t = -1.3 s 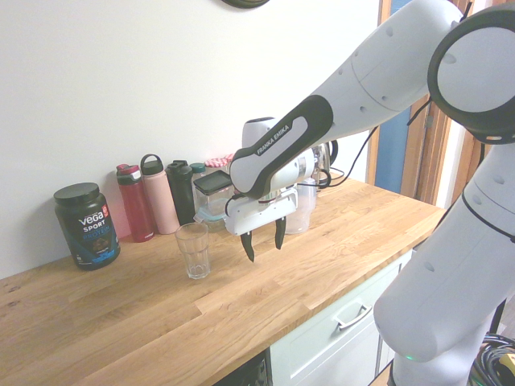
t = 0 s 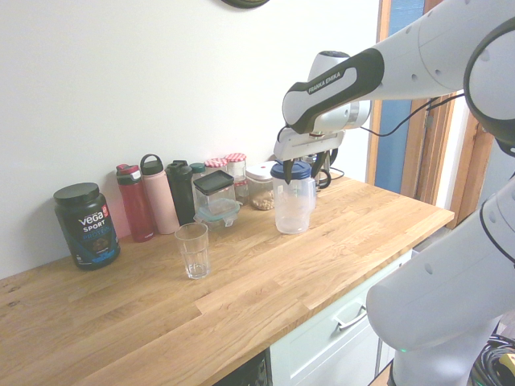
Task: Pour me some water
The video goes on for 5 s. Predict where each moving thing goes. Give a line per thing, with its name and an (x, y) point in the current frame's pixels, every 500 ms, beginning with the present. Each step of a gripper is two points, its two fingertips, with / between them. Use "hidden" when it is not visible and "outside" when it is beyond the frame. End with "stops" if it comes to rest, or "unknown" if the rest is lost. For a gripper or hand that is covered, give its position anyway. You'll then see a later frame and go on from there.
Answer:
clear plastic pitcher with blue lid: (293, 197) (292, 197) (290, 197) (288, 197) (287, 198) (282, 185) (264, 179) (232, 189) (237, 200) (232, 201) (230, 200)
white gripper with black fingers: (288, 184)/(313, 179) (289, 190)/(313, 183) (290, 196)/(313, 188) (291, 197)/(309, 190) (295, 196)/(302, 193) (297, 180)/(301, 178) (283, 169)/(287, 167) (252, 174)/(254, 172) (248, 183)/(249, 180) (239, 184)/(240, 181) (235, 182)/(237, 179)

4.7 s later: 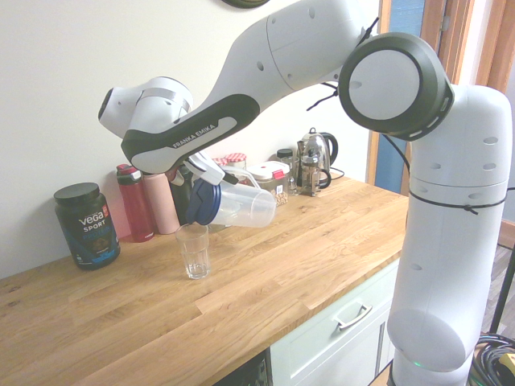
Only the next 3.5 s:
clear plastic pitcher with blue lid: (231, 202) (230, 197) (238, 168) (251, 166) (272, 177) (291, 189) (292, 193) (291, 195)
white gripper with black fingers: (236, 184)/(237, 182) (236, 179)/(238, 177) (253, 150)/(256, 148) (266, 150)/(270, 147) (285, 169)/(292, 166) (298, 189)/(309, 185) (298, 195)/(309, 190) (298, 197)/(310, 193)

